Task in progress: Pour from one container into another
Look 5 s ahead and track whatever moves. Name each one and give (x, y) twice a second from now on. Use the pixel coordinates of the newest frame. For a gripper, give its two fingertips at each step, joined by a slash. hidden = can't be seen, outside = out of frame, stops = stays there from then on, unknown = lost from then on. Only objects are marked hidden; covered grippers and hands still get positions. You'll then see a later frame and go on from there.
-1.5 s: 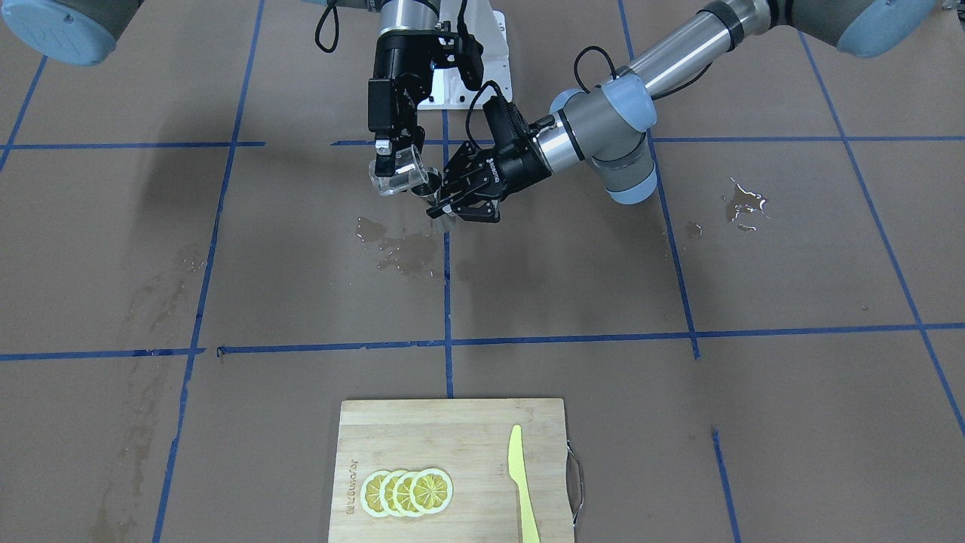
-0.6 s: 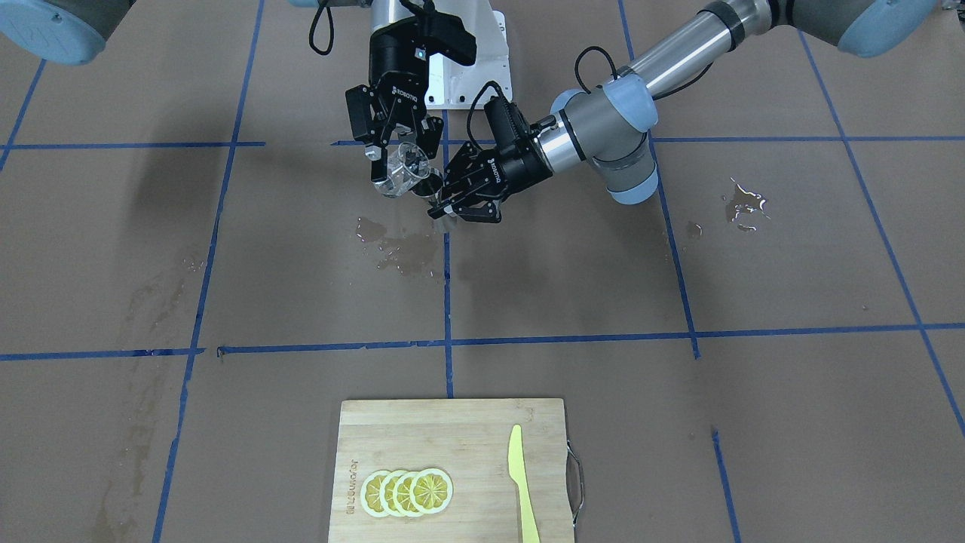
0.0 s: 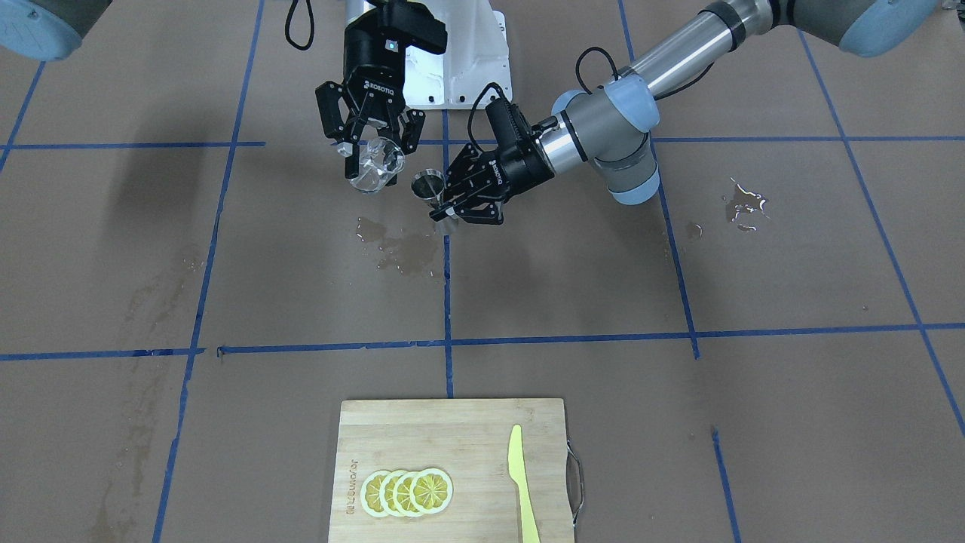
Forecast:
steel double-cone jigger: (436, 202) (473, 203) (509, 203) (546, 204) (636, 192) (727, 180) (765, 171) (749, 166) (731, 167) (710, 171) (692, 175)
robot's left gripper: (431, 217)/(428, 206) (439, 222)/(436, 212) (490, 228)/(485, 218) (564, 216)/(557, 205) (665, 198)/(656, 188) (760, 192)/(748, 184) (759, 190)/(747, 184) (746, 178)/(735, 175) (721, 185)/(709, 183) (709, 188)/(697, 185) (693, 189)/(681, 186)

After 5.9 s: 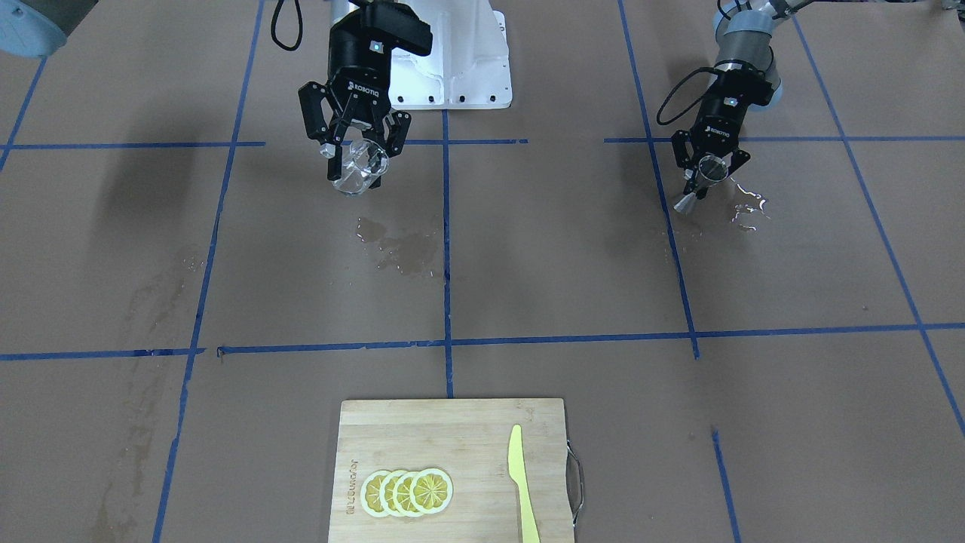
robot's left gripper: (699, 199)/(688, 196) (699, 202)/(688, 199) (695, 204)/(684, 200) (694, 204)/(683, 200) (695, 204)/(684, 200) (695, 204)/(685, 200) (695, 204)/(685, 200) (695, 204)/(684, 200) (697, 204)/(681, 199) (700, 205)/(678, 197) (719, 203)/(675, 188)

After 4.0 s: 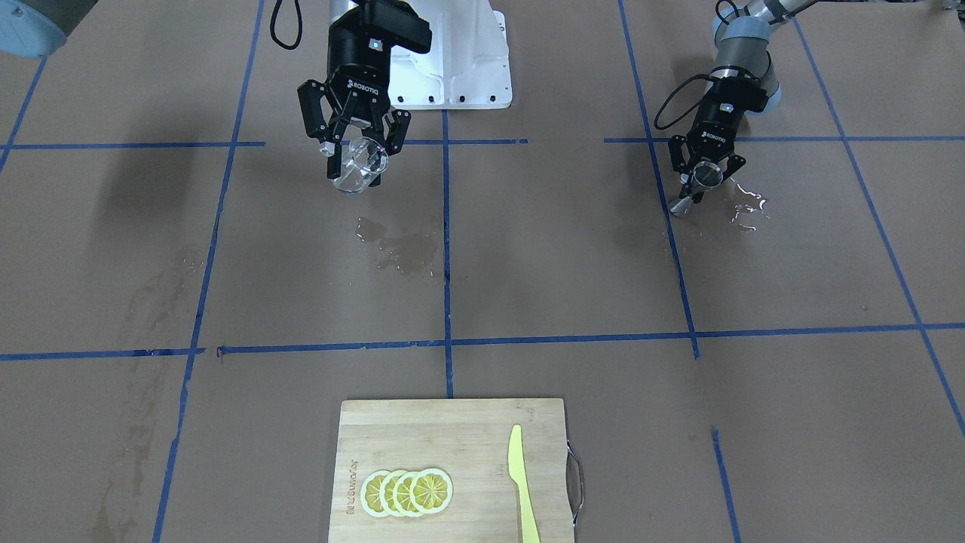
robot's left gripper: (697, 204)/(681, 199) (699, 205)/(678, 197) (719, 203)/(674, 188) (732, 196)/(683, 180) (740, 183)/(690, 166) (764, 170)/(710, 151) (809, 165)/(752, 141) (845, 199)/(783, 179) (925, 243)/(855, 226) outside/(947, 256) outside

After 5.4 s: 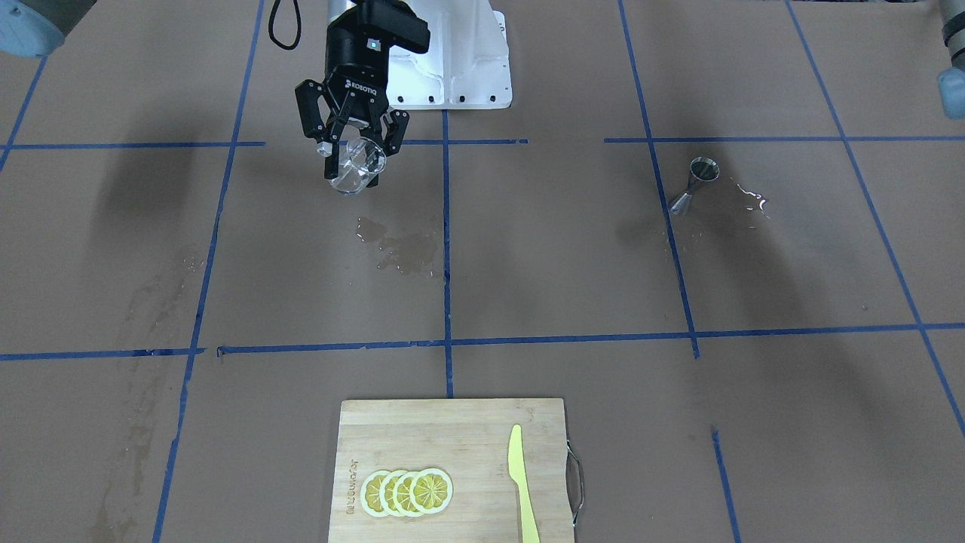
clear glass measuring cup: (356, 167) (356, 167) (347, 170) (334, 174) (320, 177) (275, 194) (239, 211) (218, 225) (196, 238) stops
robot's right gripper: (367, 193)/(327, 185) (367, 193)/(327, 185) (367, 193)/(327, 185) (365, 195)/(324, 187) (330, 207)/(289, 203) (285, 226)/(245, 223) (251, 240)/(213, 236) (227, 251)/(192, 247) (210, 265)/(178, 262) stops

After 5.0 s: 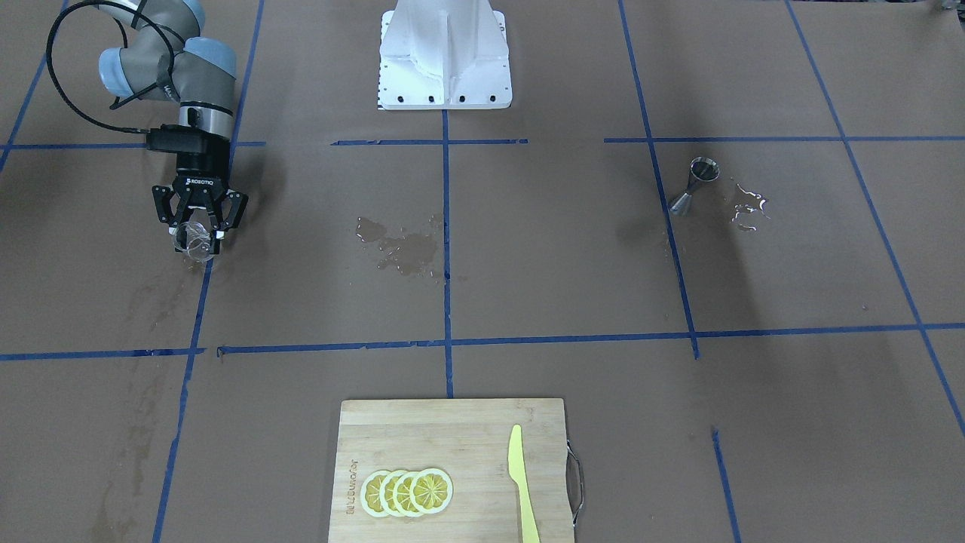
robot's right gripper: (211, 268)/(181, 265) (208, 270)/(179, 267) (205, 272)/(176, 269) (206, 272)/(173, 269) (215, 269)/(164, 263) (221, 268)/(167, 262) (232, 268)/(178, 263) (221, 269)/(166, 263) (219, 266)/(164, 261) (210, 251)/(152, 246) (200, 256)/(137, 251)

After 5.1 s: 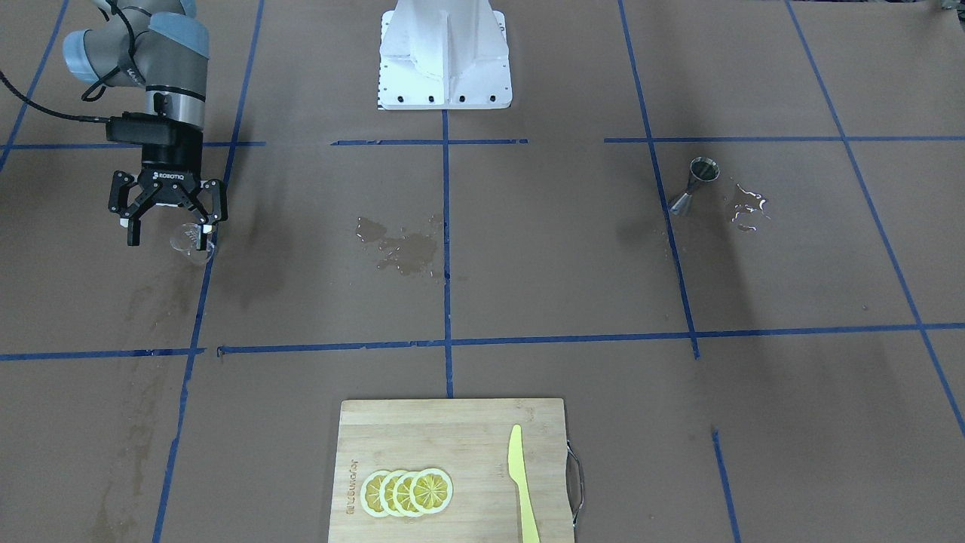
robot's right gripper: (195, 262)/(131, 256) (132, 304)/(55, 304) outside outside outside outside stops

